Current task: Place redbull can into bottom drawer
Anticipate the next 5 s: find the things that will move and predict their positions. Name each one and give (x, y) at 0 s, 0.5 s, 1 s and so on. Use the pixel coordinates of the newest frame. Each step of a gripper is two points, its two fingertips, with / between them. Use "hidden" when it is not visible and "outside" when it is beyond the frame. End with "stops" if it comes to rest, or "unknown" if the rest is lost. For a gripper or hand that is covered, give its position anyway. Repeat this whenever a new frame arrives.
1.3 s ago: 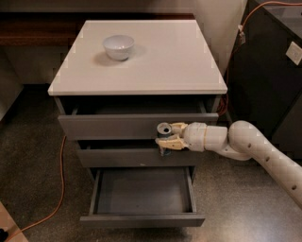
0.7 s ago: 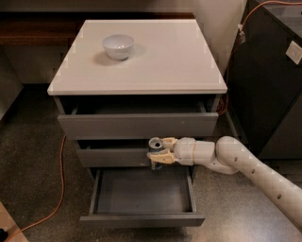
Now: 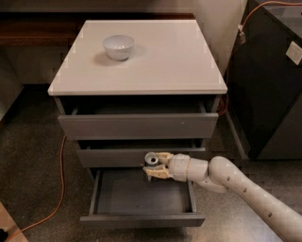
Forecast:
Red Bull can: (152, 167) (149, 174) (146, 182) (144, 184) (143, 185) (144, 185) (145, 185) (144, 187) (143, 189) stops
robot gripper: (143, 169)/(148, 157) (141, 177)/(145, 165) (138, 185)/(143, 173) (136, 187)/(140, 175) (135, 188)/(140, 176) (136, 188)/(140, 176) (138, 187)/(142, 177) (138, 190)/(141, 179) (137, 192)/(140, 181) stops

